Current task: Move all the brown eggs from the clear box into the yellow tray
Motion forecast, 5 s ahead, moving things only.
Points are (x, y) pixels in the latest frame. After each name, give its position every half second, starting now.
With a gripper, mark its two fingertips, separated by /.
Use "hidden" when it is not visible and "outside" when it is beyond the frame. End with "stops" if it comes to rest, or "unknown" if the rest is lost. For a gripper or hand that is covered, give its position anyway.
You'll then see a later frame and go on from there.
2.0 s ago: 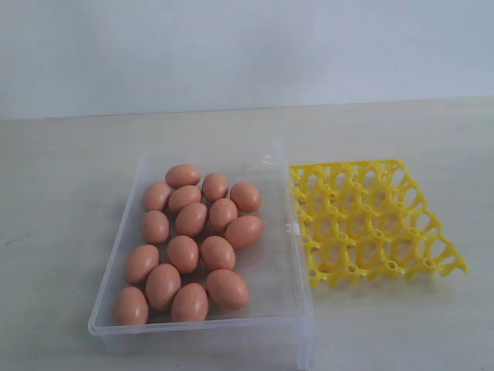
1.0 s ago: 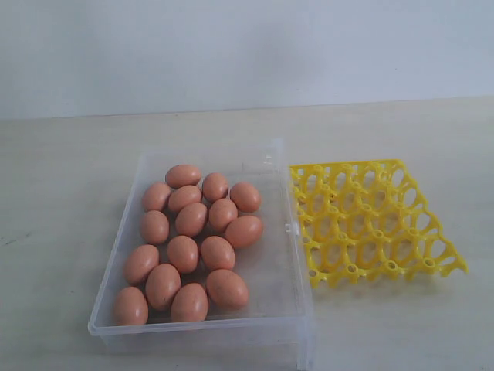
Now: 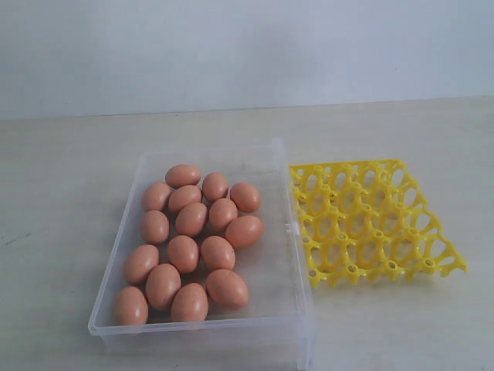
robot's right gripper: outside outside outside outside outside outside outside outside (462, 225)/(491, 226) (391, 178)/(416, 175) (337, 162)/(355, 154)

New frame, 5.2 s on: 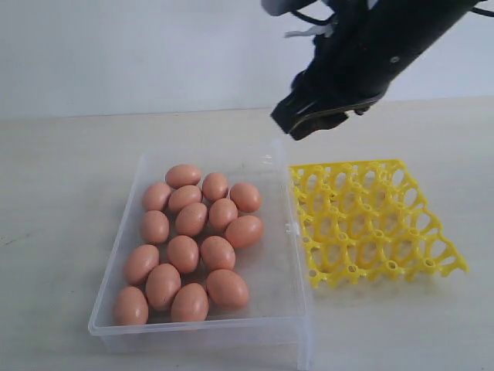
brown egg: (227, 289) (227, 289) (227, 289) (227, 289) (230, 289) (234, 290) (223, 216) (271, 150) (317, 115) (315, 145) (313, 152)
robot's right gripper: (287, 135)/(310, 119) (223, 250)/(249, 224) (210, 267)/(236, 246) (204, 272)/(233, 248) (205, 296)/(234, 273) (206, 299)/(230, 277) (174, 215)/(201, 193) (249, 137)/(279, 119) (291, 84)/(324, 78) (294, 130)/(321, 125) (288, 139)/(313, 134)

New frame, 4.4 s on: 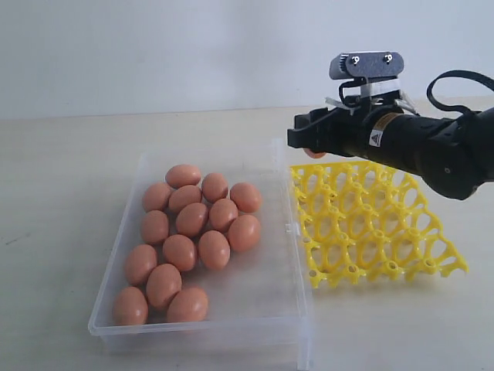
brown egg: (315, 144) (313, 150) (312, 157) (309, 167) (305, 177) stops
brown egg: (188, 307) (188, 307) (188, 307) (186, 308) (184, 308) (183, 308) (183, 308) (183, 308) (183, 308) (183, 308) (185, 286)
robot's right gripper: (296, 122)/(324, 118) (286, 134)/(311, 129) (295, 140)/(319, 136) (291, 153)/(315, 149) (285, 161)/(308, 157) (284, 162)/(308, 158) (287, 140)/(319, 136) (300, 103)/(321, 103) (215, 215)/(224, 210) (164, 295)/(200, 275) (173, 324)/(212, 304)

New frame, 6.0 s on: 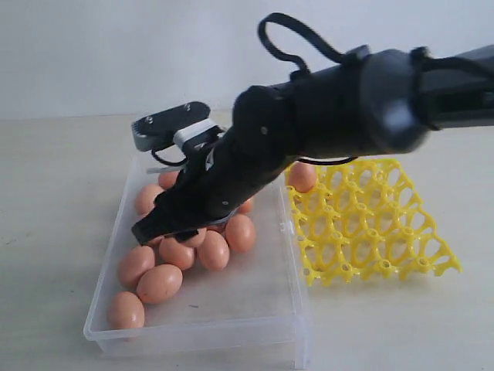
brown egg: (189, 230) hidden (345, 150) (340, 160) (335, 171) (333, 174) stops
robot's right gripper: (164, 235)/(197, 215) (276, 136)/(308, 126) (325, 140)/(355, 136) (317, 147)/(344, 142) (318, 160)/(345, 155) (318, 161)/(345, 156) (316, 164)/(350, 160) (286, 96)/(314, 97) (149, 143)/(150, 143) (225, 132)/(225, 131) (228, 139)/(228, 139)

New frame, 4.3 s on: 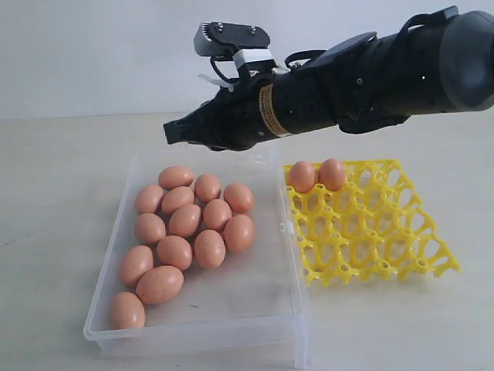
brown egg: (174, 253) (174, 253) (174, 253) (174, 253) (176, 260) (177, 264) (178, 262) (179, 251) (193, 175) (323, 115) (386, 139)
brown egg: (209, 249) (209, 249) (209, 249) (209, 249) (208, 249) (207, 250) (209, 249) (201, 252) (188, 260) (182, 263) (181, 258)
brown egg: (160, 284) (160, 284) (160, 284) (160, 284) (162, 294) (163, 301) (162, 301) (160, 300) (159, 296) stops
robot's right gripper: (185, 134)/(186, 134) (234, 145)/(234, 145) (216, 170)/(216, 170) (190, 213)/(208, 204) (144, 248)/(170, 230) (149, 260)/(180, 237) (151, 270)/(184, 246) (145, 265)/(173, 243) (128, 157)/(161, 134) (296, 98)/(331, 83) (367, 124)/(401, 118)

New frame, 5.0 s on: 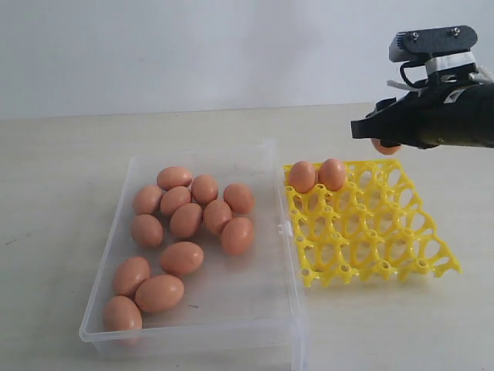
brown egg: (386, 139) (375, 146) (371, 164) (368, 158) (364, 166) (361, 171) stops
brown egg: (181, 258) (181, 249) stops
robot's right gripper: (367, 124)/(401, 118) (358, 134)/(390, 129) (353, 157)/(383, 153) (351, 144)/(381, 141) (347, 156)/(377, 153) (344, 160)/(375, 158) (344, 136)/(383, 134) (294, 126)/(299, 124) (164, 212)/(197, 195) (135, 289)/(165, 262) (139, 304)/(163, 273)

